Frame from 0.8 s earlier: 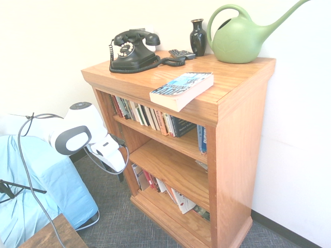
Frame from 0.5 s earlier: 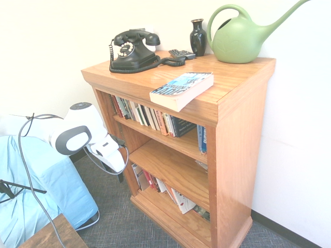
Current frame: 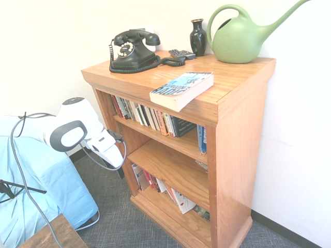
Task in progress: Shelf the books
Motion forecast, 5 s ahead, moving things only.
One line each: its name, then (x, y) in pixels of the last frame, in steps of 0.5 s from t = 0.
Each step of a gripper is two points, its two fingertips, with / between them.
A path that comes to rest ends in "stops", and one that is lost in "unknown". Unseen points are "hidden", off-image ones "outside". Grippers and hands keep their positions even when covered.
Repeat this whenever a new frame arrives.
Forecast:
blue paperback book: (182, 90) (182, 90) (182, 90) (182, 90) (182, 90) (182, 90) (182, 90) (182, 90) (182, 90) (183, 90) (173, 88)
gripper: (123, 176)/(113, 168) (131, 166)/(122, 159) (139, 150)/(133, 148) (138, 131)/(138, 138) (143, 107)/(147, 124) (153, 100)/(158, 121) (164, 91)/(168, 114) (172, 88)/(176, 110) (174, 89)/(177, 109) (175, 95)/(177, 106) (168, 101)/(168, 105)

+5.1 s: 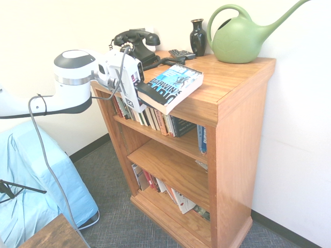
blue paperback book: (170, 88) (137, 116) (134, 138) (144, 151) (159, 149) (166, 140) (173, 134) (178, 130) (180, 128) stops
gripper: (160, 103)/(161, 107) (126, 140)/(127, 141) (126, 165)/(126, 165) (141, 176)/(140, 174) (155, 170)/(153, 168) (161, 158)/(158, 157) (166, 152)/(163, 150) (171, 146)/(168, 144) (174, 143)/(171, 142) (174, 142)/(172, 141) (178, 142)/(173, 140)

